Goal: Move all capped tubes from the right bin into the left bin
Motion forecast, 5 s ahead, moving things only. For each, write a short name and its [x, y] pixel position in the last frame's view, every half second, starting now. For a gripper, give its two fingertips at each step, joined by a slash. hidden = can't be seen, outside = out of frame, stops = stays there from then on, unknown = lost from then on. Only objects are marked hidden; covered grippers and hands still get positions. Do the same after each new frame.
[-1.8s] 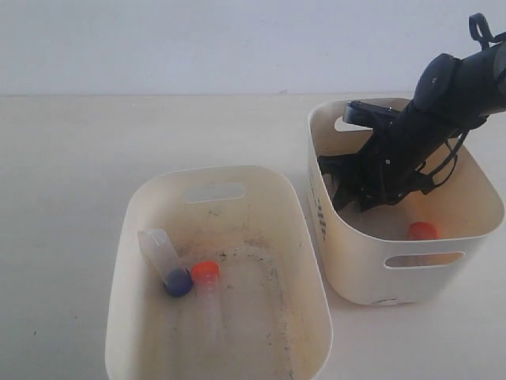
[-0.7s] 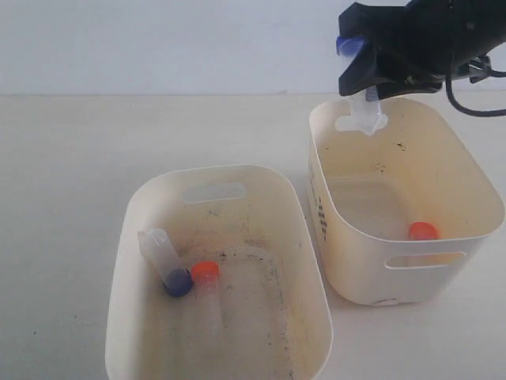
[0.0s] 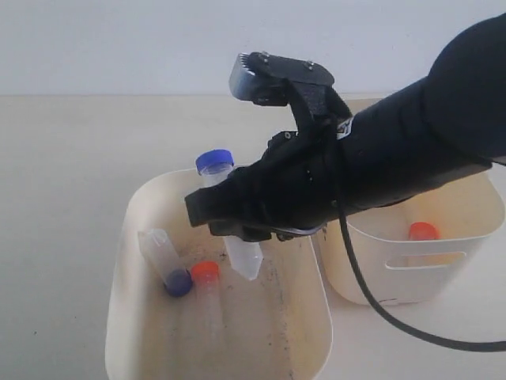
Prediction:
clear tube with blue cap: [232, 215] [248, 279] [259, 279] [269, 279] stops
robot's right gripper: [211, 224]/[241, 217] [244, 141]/[245, 141] [376, 149]/[377, 149] [376, 167]/[377, 168] [376, 185]/[377, 185] [403, 176]/[404, 176] [424, 157]/[425, 156] [415, 175]/[415, 174] [422, 195]/[422, 195] [438, 227]/[409, 197] [436, 234]/[406, 206]

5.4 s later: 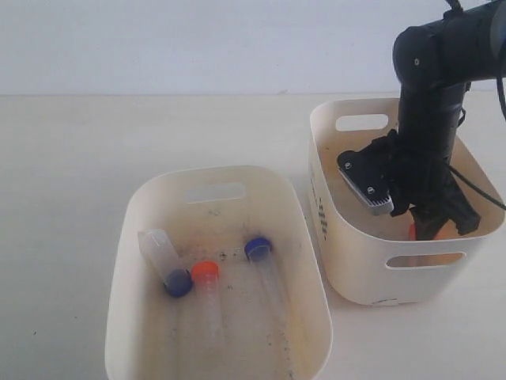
clear tube with orange cap: [424, 249] [424, 249] [426, 249] [424, 249] [410, 247] [394, 233] [388, 219] [386, 209] [385, 208] [384, 207] [389, 196]
robot's right gripper: [425, 242]/[398, 214] [415, 221]/[396, 190] [419, 239]/[399, 209] [424, 253]/[401, 222] [421, 245]/[398, 214] [371, 175]/[372, 141] [392, 178]/[401, 144] [379, 210]/[382, 177] [368, 215]/[369, 183] [364, 214]/[365, 186] [364, 210]/[369, 191]

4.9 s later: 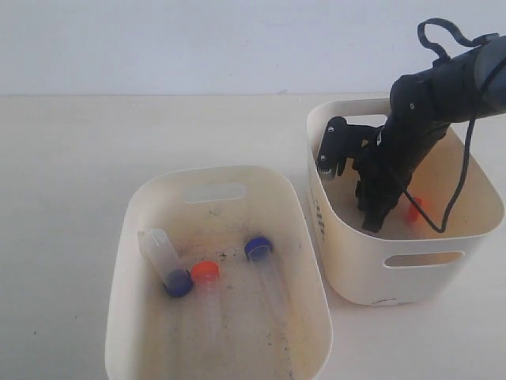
clear tube with orange cap: [385, 206] [404, 155] [433, 126] [418, 119] [349, 147] [241, 205] hidden hidden hidden hidden hidden
robot's right gripper: [364, 211]/[368, 192] [376, 158]/[387, 138] [407, 83]/[432, 67] [375, 90]/[403, 87] [328, 82]/[357, 88] [197, 168]/[231, 174] [164, 205]/[238, 217] [224, 168]/[224, 168] [308, 91]/[309, 91] outside [489, 181]/[490, 180]

